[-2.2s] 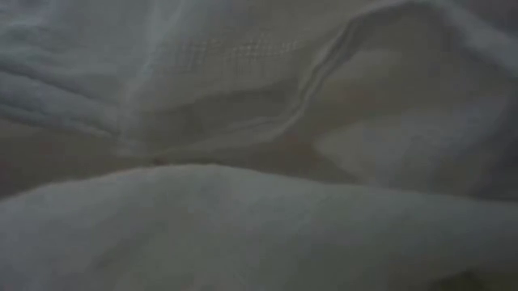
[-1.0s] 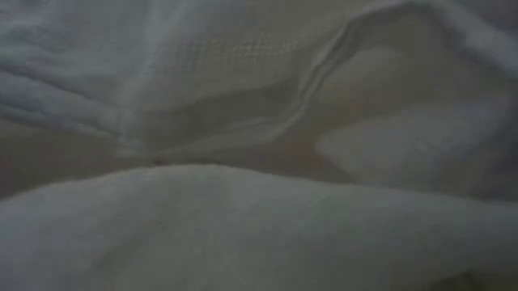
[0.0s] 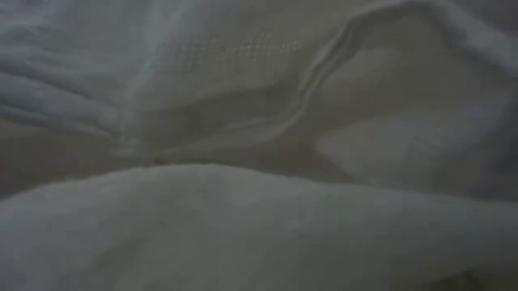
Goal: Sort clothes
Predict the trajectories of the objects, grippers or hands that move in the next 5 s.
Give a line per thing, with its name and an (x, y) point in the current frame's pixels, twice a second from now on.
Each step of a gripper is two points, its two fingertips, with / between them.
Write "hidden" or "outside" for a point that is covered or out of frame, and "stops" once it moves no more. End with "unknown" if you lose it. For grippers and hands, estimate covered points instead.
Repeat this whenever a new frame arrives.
white garment: (249, 141) (249, 141) (249, 141) (249, 141) (249, 141) (249, 141) (250, 145) (254, 146) (262, 150) (270, 154) (275, 156)

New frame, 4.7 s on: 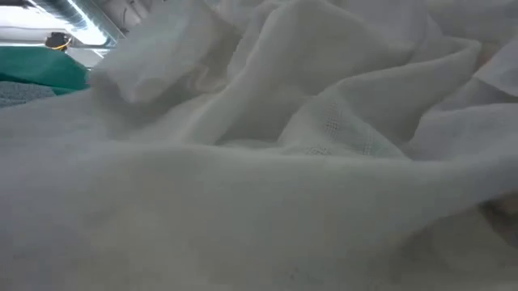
white garment: (274, 155) (276, 156) (278, 157) (278, 158) (259, 157) (258, 154) (258, 153) (257, 152) (258, 151) (252, 152) (248, 151)
black robot gripper: outside outside outside outside outside outside outside (134, 53)/(101, 69) (134, 85)/(101, 97) (157, 78)/(125, 94) (169, 69)/(141, 86)

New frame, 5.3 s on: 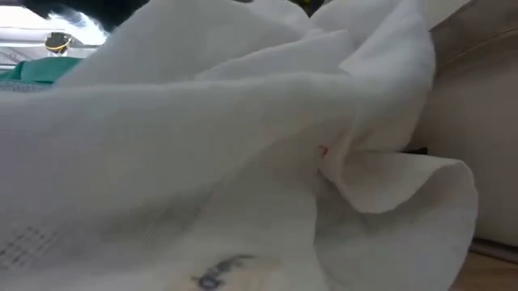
white garment: (244, 150) (222, 142) (248, 64) hidden hidden hidden hidden hidden hidden hidden hidden
black robot gripper: (174, 61)/(147, 79) (171, 68)/(154, 90) (180, 77)/(170, 95) (182, 78)/(173, 96) (182, 78)/(173, 96) (182, 78)/(173, 96) (182, 78)/(173, 96) (182, 78)/(173, 96) (182, 78)/(173, 96) (189, 82)/(180, 95) (191, 81)/(183, 93)

